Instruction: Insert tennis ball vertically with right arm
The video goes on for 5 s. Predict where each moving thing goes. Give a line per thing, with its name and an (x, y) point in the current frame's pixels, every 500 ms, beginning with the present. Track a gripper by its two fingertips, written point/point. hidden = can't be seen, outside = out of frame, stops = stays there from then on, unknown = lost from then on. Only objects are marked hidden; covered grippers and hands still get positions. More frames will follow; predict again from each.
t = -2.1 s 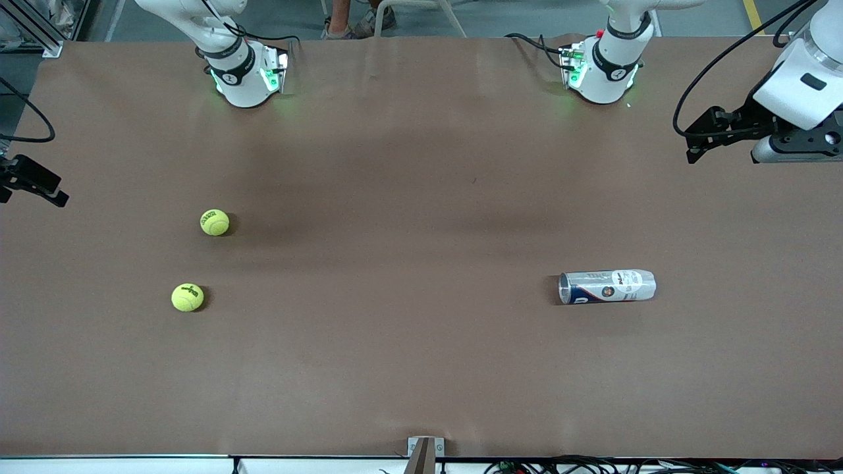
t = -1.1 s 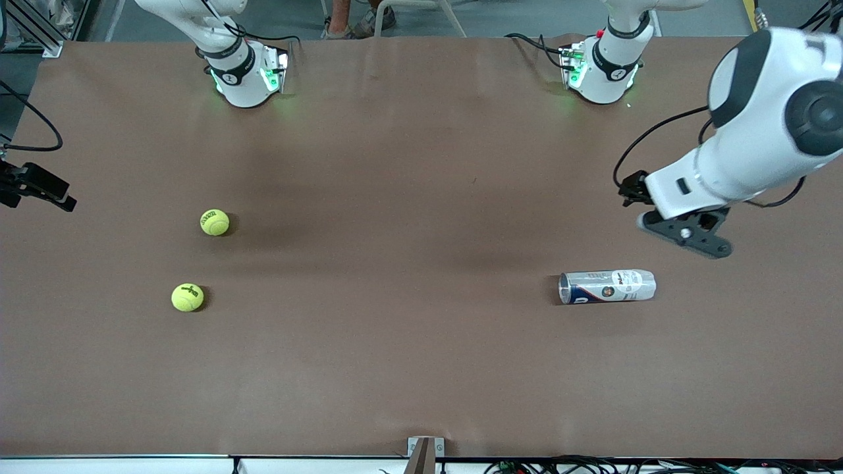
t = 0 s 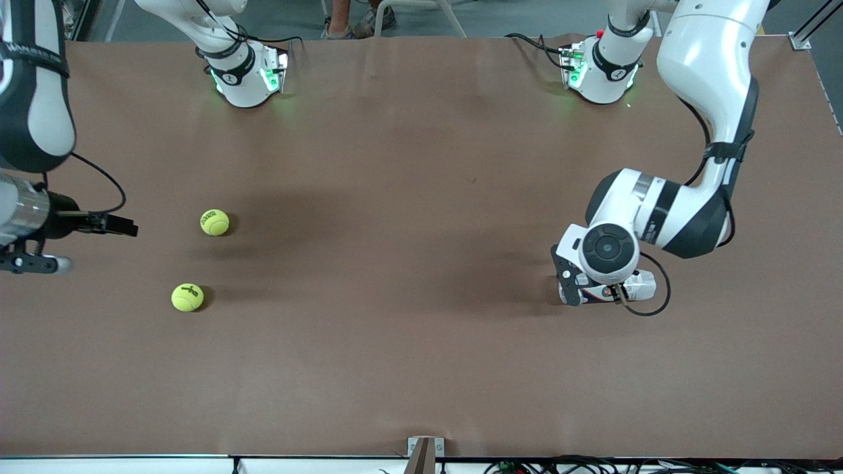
clear tennis ball can with white and blue label: (607, 286) (607, 286) (607, 286) (607, 286) (607, 286) (607, 286) (606, 289) (592, 293) (565, 290) (519, 287) (457, 287)
robot's left gripper: (602, 251)/(616, 288) (600, 257)/(609, 294) (603, 261)/(610, 298) (601, 268)/(607, 303) (597, 267)/(607, 301) (596, 269)/(604, 300) (598, 277)/(603, 301) (587, 281)/(589, 303) (556, 277)/(557, 298) (511, 276)/(511, 298) (450, 277)/(451, 300)
robot's right gripper: (92, 228)/(135, 231) (120, 236)/(160, 238) (116, 230)/(156, 232) (128, 226)/(167, 229) (155, 224)/(190, 226) (169, 223)/(203, 225) (180, 221)/(212, 224) (187, 223)/(218, 226) (189, 222)/(220, 225) stops

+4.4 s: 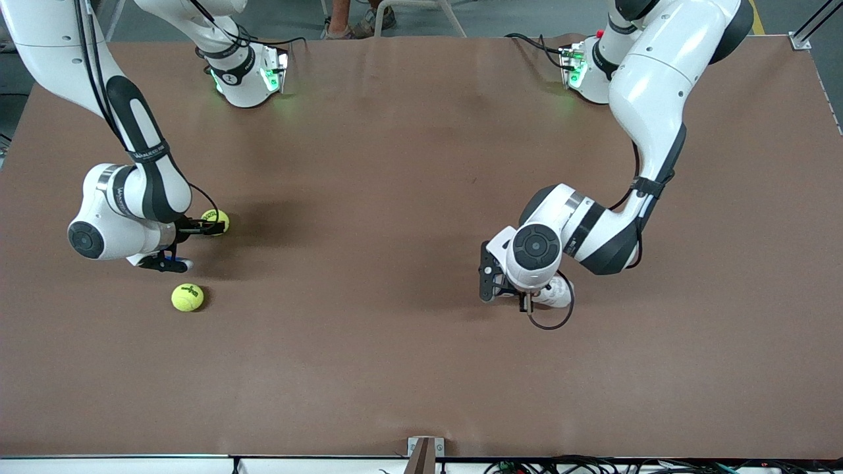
yellow tennis ball: (215, 222) (215, 222) (215, 222) (214, 222) (213, 222) (196, 226) (204, 232) (251, 239) (315, 252) (366, 258) (385, 254)
clear tennis ball can with white and blue label: (531, 287) (469, 288) (409, 283) (395, 273) (401, 266) stops
robot's left gripper: (521, 275)/(521, 297) (464, 277)/(465, 300) (405, 275)/(409, 297) (389, 268)/(393, 291) (400, 255)/(402, 277) stops
robot's right gripper: (191, 220)/(221, 224) (193, 219)/(221, 223) (194, 219)/(221, 222) (199, 219)/(219, 222) (199, 220)/(219, 222) (186, 225)/(206, 227) (181, 231)/(201, 231) (237, 237)/(254, 238) (305, 251)/(323, 255) (355, 254)/(373, 260) (372, 250)/(390, 258)

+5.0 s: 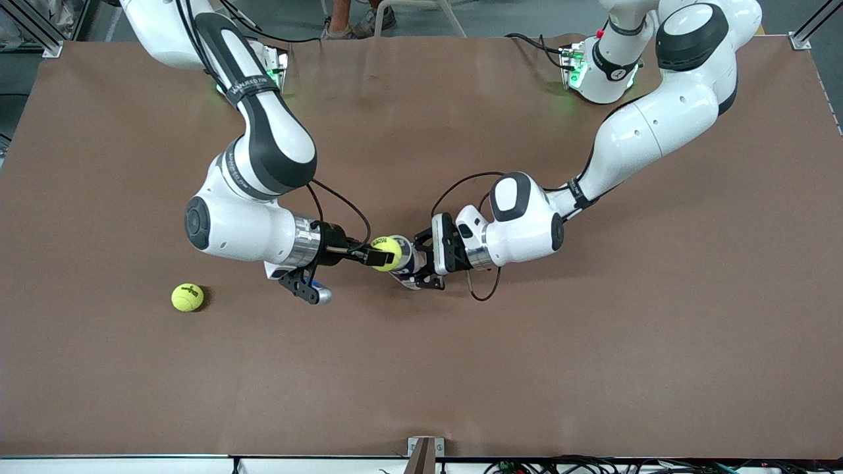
robot's right gripper: (373, 249)/(391, 257) (376, 237)/(396, 244) (376, 237)/(396, 245) (380, 238)/(401, 246) (368, 238)/(399, 251) (300, 260)/(334, 274) (236, 269)/(272, 279) (199, 274)/(240, 281) (188, 276)/(232, 280) (159, 284)/(203, 288) (139, 300)/(177, 302)

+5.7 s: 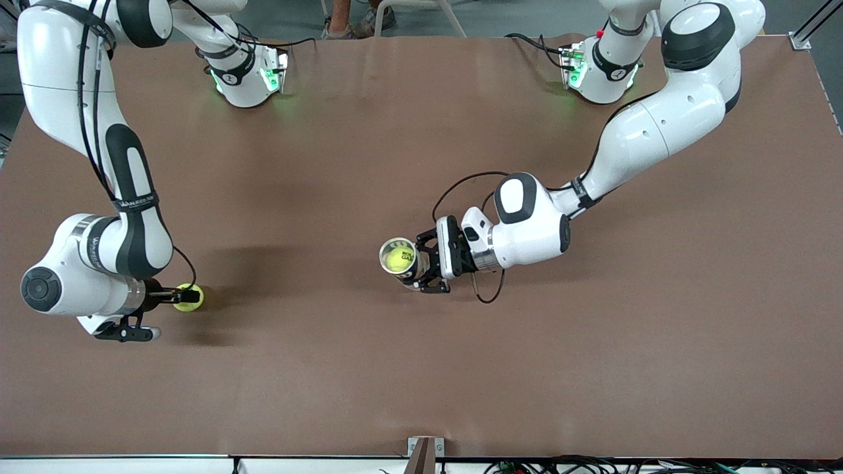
yellow tennis ball: (187, 298) (187, 298) (187, 298) (187, 298) (189, 298) (193, 300) (270, 269) (333, 251) (366, 251) (396, 250) (397, 253)
robot's right gripper: (161, 295)/(195, 297) (165, 292)/(199, 293) (168, 295)/(200, 296) (172, 295)/(198, 296) (175, 295)/(196, 296) (178, 297)/(201, 297) (251, 269)/(278, 268) (320, 246)/(347, 250) (366, 245)/(391, 248) (381, 239)/(406, 241) (372, 243)/(411, 246)

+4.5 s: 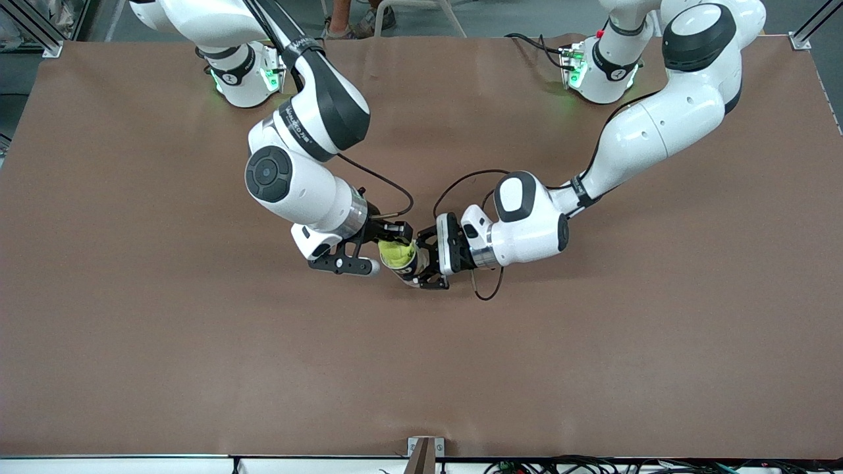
yellow tennis ball: (396, 250) (396, 253) (398, 256) (404, 259) (407, 259) (415, 257) stops
robot's left gripper: (403, 252)/(405, 278) (404, 252)/(405, 278) (404, 251)/(405, 279) (404, 250)/(406, 279) (406, 250)/(408, 279) (413, 246)/(415, 283) (436, 241)/(435, 279) (474, 257)/(477, 294) (504, 283)/(521, 316) (535, 302)/(562, 328) (563, 300)/(600, 314)
robot's right gripper: (381, 239)/(406, 241) (373, 243)/(411, 246) (372, 244)/(410, 247) (345, 250)/(383, 257) (229, 262)/(271, 276) (87, 254)/(133, 264) (36, 245)/(84, 253) (3, 233)/(53, 241) outside/(39, 226) outside/(44, 217) outside/(53, 206)

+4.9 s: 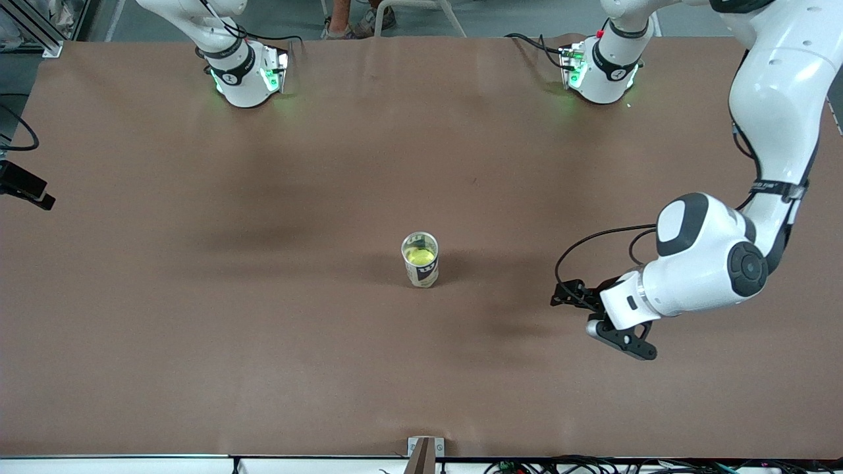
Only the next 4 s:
robot's left gripper: (554, 302)/(588, 319) (599, 278)/(643, 283) (666, 249)/(724, 246) (692, 211)/(748, 203) (677, 180)/(732, 175) (676, 175)/(731, 176) (673, 176)/(728, 177) (674, 175)/(729, 177) (679, 174)/(735, 175)

